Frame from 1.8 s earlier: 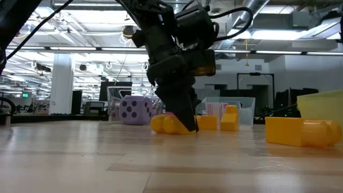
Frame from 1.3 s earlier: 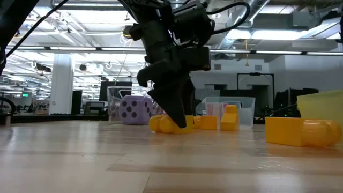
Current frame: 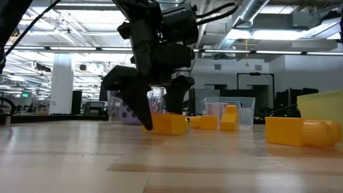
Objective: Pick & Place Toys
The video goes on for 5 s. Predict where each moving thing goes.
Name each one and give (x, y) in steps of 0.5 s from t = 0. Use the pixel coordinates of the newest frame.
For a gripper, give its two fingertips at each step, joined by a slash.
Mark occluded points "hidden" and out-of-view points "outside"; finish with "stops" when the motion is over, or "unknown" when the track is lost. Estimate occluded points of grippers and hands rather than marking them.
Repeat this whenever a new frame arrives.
orange toy building block: (165, 123) (166, 124) (175, 118) (188, 125) (188, 125) (197, 126) (214, 126) stops
robot's left gripper: (177, 125)/(150, 128) (175, 125)/(155, 128) (180, 119)/(166, 121) (190, 110)/(179, 111) (200, 113)/(181, 116) (196, 121)/(179, 121) (198, 130)/(189, 129) (195, 129)/(193, 123) (217, 101)/(229, 93) (207, 121)/(228, 120) (201, 131)/(220, 131)

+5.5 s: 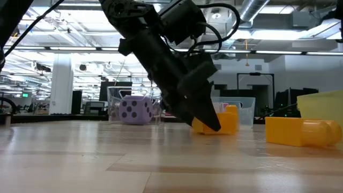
orange toy building block: (214, 123) hidden hidden hidden hidden hidden hidden hidden hidden (329, 38) (330, 72)
robot's left gripper: (204, 132)/(217, 130) (219, 82)/(230, 64) (221, 5)/outside outside outside outside outside outside (218, 10)/outside (217, 13)/outside (217, 13)/outside
robot's right gripper: outside outside outside outside outside outside outside outside outside outside/(331, 40) outside/(329, 76)

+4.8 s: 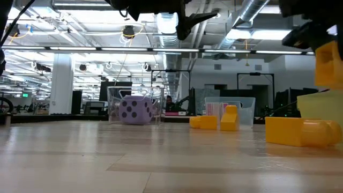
orange toy building block: (331, 65) (328, 82) (324, 100) (319, 107) (319, 114) (319, 116) (319, 116) (319, 116) (322, 115) (324, 115) (325, 115)
robot's left gripper: (217, 13)/outside (217, 12)/outside (218, 11)/outside (218, 11)/outside (218, 11)/outside (218, 11)/outside (218, 10)/outside (218, 8)/outside (218, 9)/outside (217, 22)/outside (219, 38)/(234, 14)
robot's right gripper: outside/(329, 65) (339, 80)/(323, 85) (338, 97)/(323, 101) (329, 104)/(315, 107) (329, 103)/(311, 108) (332, 85)/(314, 94) (305, 80)/(301, 83) (301, 106)/(301, 106) (299, 104)/(299, 104) (276, 47)/(276, 50) (280, 26)/(277, 44)

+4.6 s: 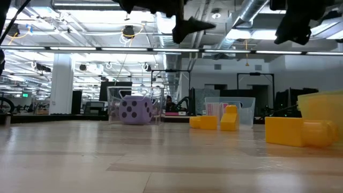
orange toy building block: (229, 118) (229, 118) (229, 118) (230, 118) (230, 118) (237, 106) (252, 71) (255, 13) (256, 15) (257, 16) (292, 26)
orange toy building block: (203, 122) (203, 122) (203, 122) (199, 122) (193, 122) (189, 122) stops
robot's left gripper: (216, 24)/outside (226, 44)/(245, 22) (220, 94)/(245, 90) (221, 116)/(245, 116) (222, 121)/(239, 120) (228, 126)/(238, 125) (254, 74)/(263, 68) (254, 20)/(261, 9) (254, 21)/(261, 11) (254, 21)/(262, 9) (239, 34)/(250, 19)
robot's right gripper: (275, 39)/(274, 44) (279, 24)/(276, 43) (281, 0)/(276, 25) outside/(277, 24) outside/(276, 23) outside/(275, 21) outside/(275, 16) outside/(255, 12) (257, 1)/(246, 22) (255, 7)/(250, 17) (270, 17)/(266, 28)

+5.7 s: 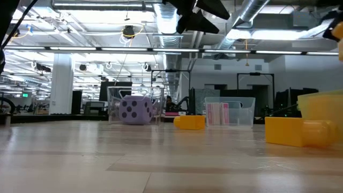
robot's left gripper: (219, 31)/(228, 17) (218, 32)/(228, 18) (218, 32)/(228, 18) (218, 31)/(228, 18) (218, 32)/(228, 17) (218, 31)/(229, 17) (218, 31)/(229, 17) (216, 34)/(226, 21) (220, 29)/(232, 11) (189, 40)/(210, 28) (187, 82)/(216, 72)
robot's right gripper: outside outside outside outside outside outside outside (320, 28)/(310, 41) outside/(298, 14) stops

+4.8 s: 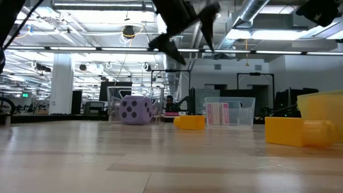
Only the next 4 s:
orange toy building block: (189, 122) (191, 122) (192, 122) (193, 122) (193, 122) (214, 100) (241, 35) (248, 1) hidden
robot's left gripper: (185, 61)/(212, 49) (181, 101)/(211, 95) (178, 113)/(209, 110) (177, 126)/(207, 125) (178, 127)/(204, 126) (192, 121)/(215, 117) (239, 43)/(255, 14) (244, 7)/outside (245, 0)/outside
robot's right gripper: outside/(297, 13) outside/(298, 13) outside/(298, 14) outside/(298, 14) outside/(298, 14) outside/(298, 13) outside outside outside

